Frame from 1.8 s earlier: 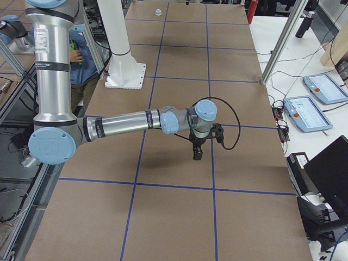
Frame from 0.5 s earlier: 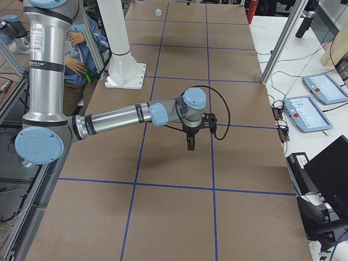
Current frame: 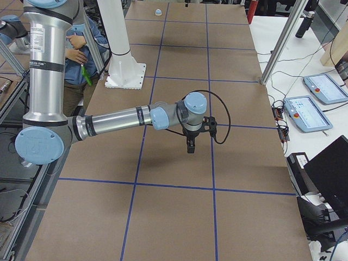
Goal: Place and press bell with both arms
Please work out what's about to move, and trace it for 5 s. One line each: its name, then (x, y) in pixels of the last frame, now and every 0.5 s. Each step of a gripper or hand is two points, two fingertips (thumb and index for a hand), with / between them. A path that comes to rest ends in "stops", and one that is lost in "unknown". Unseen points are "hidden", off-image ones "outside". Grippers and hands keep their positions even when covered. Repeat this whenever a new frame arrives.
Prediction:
small blue and white bell: (158, 13) (158, 13) (158, 13) (158, 13) (158, 13) (158, 13) (158, 13) (159, 13) (161, 14) (163, 16) (168, 21)
hand on the left: (83, 53)/(87, 58) (82, 41)/(86, 46) (81, 34)/(85, 38) (80, 34)/(84, 38) (79, 33)/(82, 37) (79, 33)/(83, 36) (80, 33)/(85, 37) stops
hand on the right: (71, 36)/(66, 38) (74, 35)/(69, 39) (76, 35)/(71, 40) (76, 36)/(72, 41) (76, 38)/(72, 43) stops
robot's left gripper: (186, 5)/(184, 9) (176, 7)/(173, 10) (166, 8)/(165, 12) (160, 8)/(160, 12) (158, 10)/(157, 14) (157, 11)/(156, 16) (157, 12)/(156, 16) (156, 12)/(155, 16) (156, 13)/(155, 16) (158, 15)/(158, 18) (167, 21)/(167, 23)
robot's right gripper: (188, 135)/(190, 151) (190, 135)/(191, 151) (190, 133)/(192, 148) (189, 131)/(191, 147) (187, 129)/(190, 145) (185, 128)/(188, 143) (183, 128)/(186, 144) (183, 128)/(186, 144) (183, 126)/(186, 142) stops

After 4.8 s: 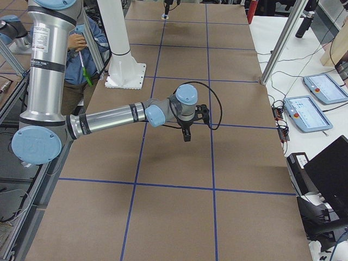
small blue and white bell: (165, 17) (174, 27) (182, 38) (186, 52) (186, 63) (186, 74) (186, 77) (186, 77) (186, 78) (186, 79) hidden
robot's left gripper: (163, 18)/(163, 20) (174, 27)/(174, 29) (180, 40)/(182, 41) (183, 53)/(185, 57) (184, 71)/(186, 76) (183, 75)/(186, 81) (184, 76)/(186, 81) (184, 76)/(186, 82) (183, 76)/(185, 82) (184, 75)/(186, 82) (187, 69)/(190, 76)
robot's right gripper: (183, 124)/(186, 139) (183, 124)/(186, 139) (183, 124)/(186, 140) (184, 125)/(187, 140) (185, 126)/(188, 141) (185, 126)/(189, 141) (186, 125)/(189, 140) (186, 125)/(189, 140) (186, 125)/(189, 140) (188, 121)/(190, 136) (194, 108)/(196, 121)

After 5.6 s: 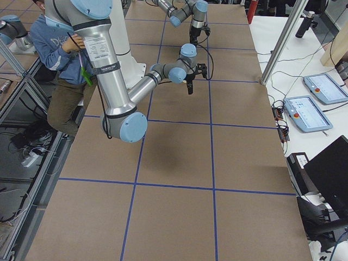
robot's left gripper: (188, 49)/(189, 54) (188, 40)/(189, 44) (188, 38)/(189, 43) (188, 38)/(189, 43) (188, 38)/(189, 42) (188, 38)/(189, 42) (188, 37)/(189, 41) (187, 29)/(186, 33) (189, 14)/(187, 18) (188, 4)/(185, 8) (189, 1)/(187, 5)
robot's right gripper: (188, 82)/(190, 93) (187, 71)/(186, 80) (186, 74)/(186, 75) (186, 75)/(186, 75) (185, 76)/(185, 76) (186, 76)/(186, 76) (188, 81)/(188, 81) (191, 99)/(191, 99) (188, 132)/(189, 137) (181, 149)/(183, 166) (180, 154)/(182, 171)

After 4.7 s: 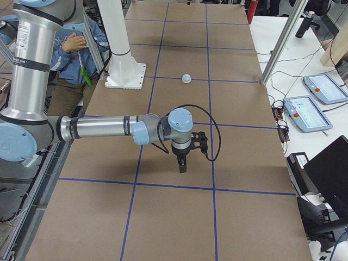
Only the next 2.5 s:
hand on the left: (75, 33)/(85, 38) (74, 33)/(85, 38) (72, 33)/(84, 38) (70, 33)/(82, 38) (68, 33)/(81, 37) (66, 33)/(79, 37)
robot's right gripper: (180, 152)/(182, 169) (180, 153)/(182, 171) (181, 150)/(183, 167) (183, 145)/(186, 163) (183, 143)/(185, 161) (181, 146)/(183, 163)

